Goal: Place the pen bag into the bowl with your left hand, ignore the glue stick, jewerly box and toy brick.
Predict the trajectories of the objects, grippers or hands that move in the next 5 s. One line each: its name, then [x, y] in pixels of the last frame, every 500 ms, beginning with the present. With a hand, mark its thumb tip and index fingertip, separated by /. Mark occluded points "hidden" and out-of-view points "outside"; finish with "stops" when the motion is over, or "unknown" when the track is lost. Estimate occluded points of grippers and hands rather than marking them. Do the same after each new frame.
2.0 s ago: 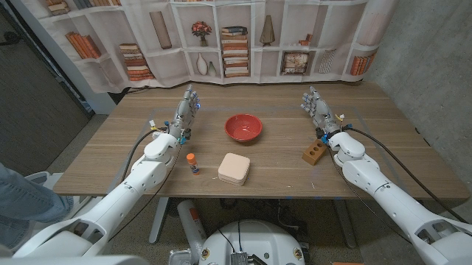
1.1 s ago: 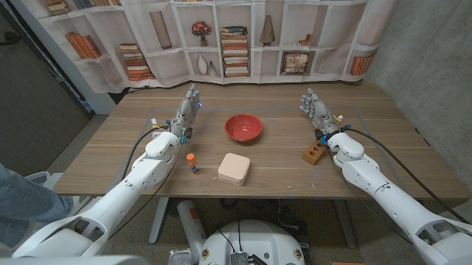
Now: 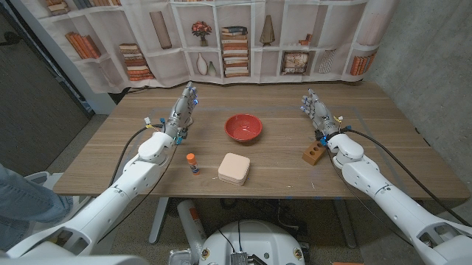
left robot hand: [190, 82]/[195, 88] [188, 82]/[193, 86] [187, 83]/[192, 86] [187, 83]/[192, 85] [186, 84]/[191, 86] [184, 86]/[188, 86] [180, 88]/[184, 87] [178, 89]/[181, 87] [174, 90]/[176, 86] [170, 91]/[170, 88] [166, 93]/[165, 88]

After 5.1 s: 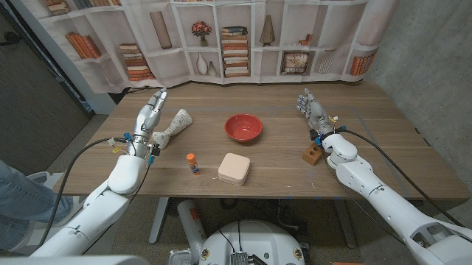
left robot hand: [165, 93]/[164, 88] [162, 95]/[159, 89] [159, 96]/[154, 90] [159, 98]/[152, 91] [161, 100]/[151, 91] [162, 101]/[150, 92] [163, 103]/[149, 93] [164, 104]/[149, 93] [166, 105]/[150, 95] [169, 107]/[151, 97] [171, 109]/[154, 99]

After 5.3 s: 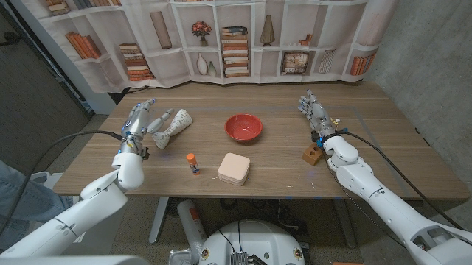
left robot hand: [173, 110]/[155, 100] [175, 112]/[157, 102] [178, 114]/[160, 104] [180, 117]/[162, 106] [181, 119]/[163, 108] [182, 121]/[164, 110] [183, 123]/[165, 112] [184, 126]/[167, 116] [184, 130]/[169, 119] [184, 133]/[169, 120] [180, 134]/[169, 121]

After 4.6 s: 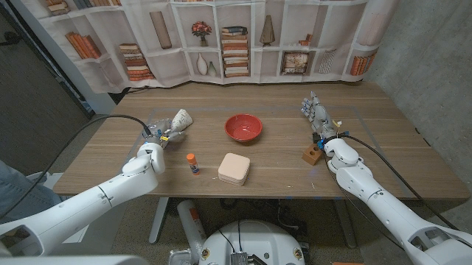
white patterned pen bag: [173, 128] [173, 128] [173, 128] [175, 127] [175, 124] [176, 121] [177, 116] [178, 112] [181, 109] [185, 107] [191, 106]
left robot hand: [184, 134]/[170, 121] [180, 135]/[169, 121] [176, 135]/[168, 121] [174, 133]/[168, 121] [174, 130]/[168, 119] [174, 127]/[169, 117] [175, 123]/[171, 113] [176, 119]/[173, 108] [178, 115]/[177, 104] [182, 113]/[181, 102] [187, 112]/[187, 100]

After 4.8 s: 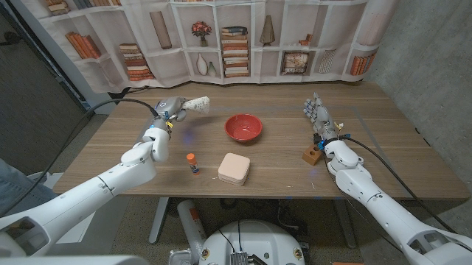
white patterned pen bag: [188, 106] [195, 105] [201, 105] [208, 104] [214, 104] [219, 105] [225, 106] [231, 108] [236, 110] [241, 113] [245, 115]
left robot hand: [184, 112]/[184, 101] [191, 111]/[191, 100] [197, 110]/[198, 98] [203, 110]/[204, 97] [208, 110]/[211, 97] [212, 110]/[216, 98] [217, 111]/[221, 98] [223, 112]/[227, 99] [228, 115]/[234, 101] [232, 117]/[239, 103] [236, 119]/[244, 105]

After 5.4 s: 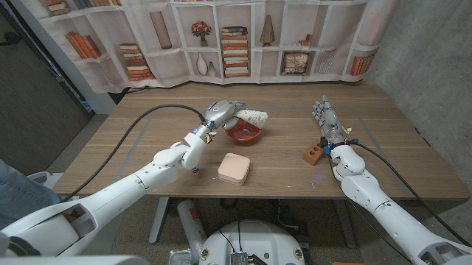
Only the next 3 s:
left robot hand: [238, 119]/[245, 106] [240, 121]/[246, 107] [243, 120]/[248, 107] [246, 119]/[247, 106] [247, 117]/[245, 104] [245, 113]/[241, 102] [244, 110]/[240, 99]

